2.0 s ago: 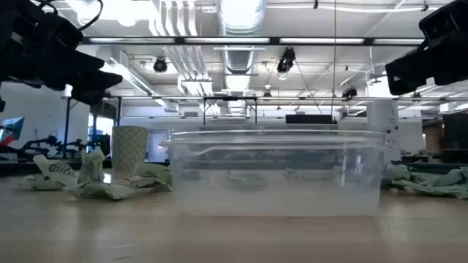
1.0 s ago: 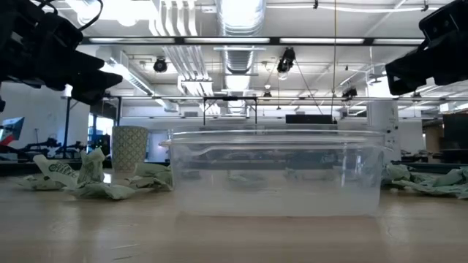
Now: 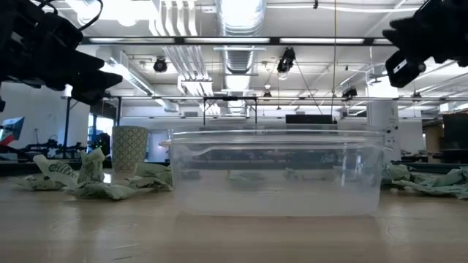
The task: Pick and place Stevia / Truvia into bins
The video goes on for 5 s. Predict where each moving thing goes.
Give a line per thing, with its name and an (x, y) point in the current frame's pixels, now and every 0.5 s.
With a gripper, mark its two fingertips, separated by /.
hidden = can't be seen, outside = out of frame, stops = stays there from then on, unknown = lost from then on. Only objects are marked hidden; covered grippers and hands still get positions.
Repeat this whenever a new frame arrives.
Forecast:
crumpled green sweetener packet: (186, 175) (186, 175) (186, 175) (186, 175) (186, 175) (186, 175) (186, 175) (186, 175) (186, 175) (203, 131) (237, 48)
robot's left gripper: (119, 88)/(103, 77) (119, 88)/(103, 77) outside outside outside (158, 50)/(151, 28) (179, 127)/(174, 125) (180, 169)/(179, 175) (180, 174)/(179, 176) (203, 126)/(203, 126) (237, 48)/(237, 48)
robot's right gripper: (387, 25)/(382, 31) (381, 2)/(377, 8) outside outside/(378, 1) (361, 20)/(359, 26) outside/(341, 1) (335, 18)/(335, 22) (336, 26)/(335, 31) (336, 28)/(335, 33) (341, 45)/(340, 49) (362, 77)/(360, 80)

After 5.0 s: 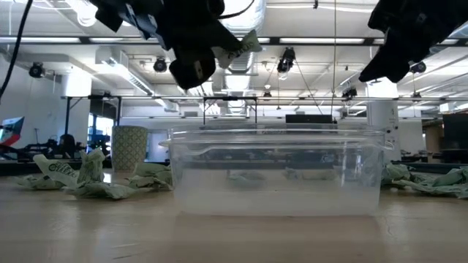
crumpled green sweetener packet: (237, 48) (242, 133) (245, 185) (247, 188) stops
crumpled green sweetener packet: hidden hidden hidden hidden hidden hidden hidden hidden (401, 26) (333, 24) (290, 91)
robot's left gripper: (237, 48)/(237, 48) (239, 77)/(239, 77) (251, 95)/(254, 74) (146, 89)/(140, 74) (96, 108)/(84, 98) (88, 126)/(75, 118) (80, 137)/(68, 131) (81, 137)/(69, 131) (92, 136)/(82, 132) stops
robot's right gripper: (362, 77)/(360, 80) (362, 77)/(360, 79) (376, 72)/(372, 75) (460, 79)/(452, 86) outside outside outside outside (375, 14)/(375, 14) (318, 15)/(318, 15) (292, 71)/(291, 79)

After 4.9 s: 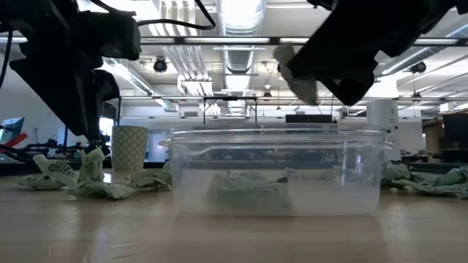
crumpled green sweetener packet: (295, 75) (270, 157) (260, 190) stops
green sweetener packet with bold logo: (57, 171) (57, 171) (57, 174) (64, 161) (111, 72) (207, 70) (233, 161) (226, 167) (222, 171) stops
long green sweetener packet: (437, 188) (437, 188) (437, 188) (437, 188) (437, 188) (437, 188) (437, 188) (437, 188) (422, 172) (387, 132) (352, 92)
robot's left gripper: (93, 136)/(83, 132) (61, 148)/(47, 147) (65, 172)/(51, 172) (61, 168)/(60, 168) (136, 71)/(136, 71) (213, 75)/(213, 75) (229, 101)/(228, 96) (200, 65)/(193, 51) (128, 60)/(120, 47) (71, 124)/(61, 118) (37, 163)/(23, 162)
robot's right gripper: (291, 73)/(290, 77) (295, 23)/(291, 43) (292, 17)/(289, 31) (300, 26)/(297, 37) (418, 47)/(413, 55) outside/(464, 112) outside outside outside outside (376, 63)/(376, 64)

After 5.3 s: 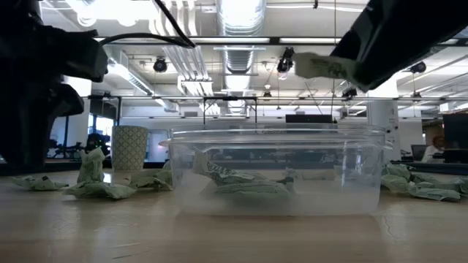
long green sweetener packet: (331, 69) (314, 85) (303, 185) (303, 185) (303, 185) (303, 185) (303, 185) (304, 186) (306, 188) stops
crumpled green sweetener packet: (39, 183) (39, 183) (39, 183) (38, 183) (51, 166) (126, 95) (196, 96) (235, 123) (247, 162) (249, 169) (249, 169)
robot's left gripper: (33, 163)/(18, 163) (20, 168)/(3, 169) (55, 162)/(41, 165) (34, 188)/(16, 190) (44, 179)/(44, 179) (139, 46)/(139, 46) (213, 87)/(213, 87) (229, 96)/(227, 85) (187, 70)/(183, 54) (147, 64)/(142, 51) (123, 93)/(117, 85)
robot's right gripper: (355, 86)/(355, 87) (340, 79)/(334, 84) (350, 63)/(333, 82) (395, 15)/(382, 32) (442, 69)/(436, 73) (461, 137)/(456, 137) outside/(460, 146) outside outside outside outside

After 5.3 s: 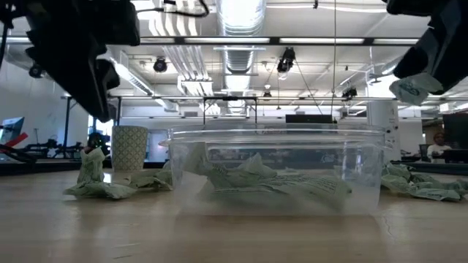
crumpled green sweetener packet: (415, 88) (358, 96) (322, 104) (322, 167) (327, 181) stops
crumpled green sweetener packet: (149, 175) (149, 175) (149, 175) (149, 175) (149, 175) (149, 175) (169, 133) (193, 81) (217, 28) (229, 103) (238, 162)
robot's left gripper: (105, 120)/(99, 115) (97, 132)/(93, 128) (97, 133)/(92, 129) (97, 134)/(92, 130) (140, 150)/(141, 150) (147, 169)/(150, 169) (148, 171)/(148, 171) (197, 46)/(197, 46) (222, 28)/(222, 28) (235, 59)/(235, 59) (236, 69)/(233, 48)
robot's right gripper: (430, 90)/(430, 90) (366, 95)/(366, 95) (339, 108)/(339, 108) (343, 98)/(333, 106) (385, 124)/(377, 128) (397, 53)/(392, 59) (426, 53)/(420, 57) (449, 116)/(444, 117) (444, 143)/(437, 144) (445, 143)/(436, 145) (439, 133)/(429, 136)

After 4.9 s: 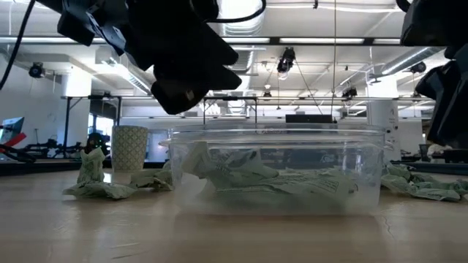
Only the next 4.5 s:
crumpled green sweetener packet: (451, 186) (451, 186) (448, 183) (418, 125) (388, 66) (361, 69) (337, 103) (327, 164) stops
crumpled green sweetener packet: (91, 167) (91, 167) (91, 167) (91, 167) (91, 167) (91, 167) (91, 167) (91, 167) (93, 168) (99, 173)
robot's left gripper: (235, 80)/(232, 61) (230, 41)/(226, 16) (220, 57)/(216, 33) (212, 59)/(207, 35) (109, 97)/(98, 77) (119, 115)/(111, 102) (100, 131)/(92, 121) (86, 139)/(74, 131) (87, 169)/(72, 166) (93, 169)/(92, 169)
robot's right gripper: (441, 136)/(432, 139) (438, 153)/(428, 155) outside/(457, 189) outside (403, 73)/(403, 73) (330, 61)/(330, 61) (344, 94)/(340, 98) (350, 80)/(337, 95) (353, 91)/(344, 101) (355, 96)/(349, 103)

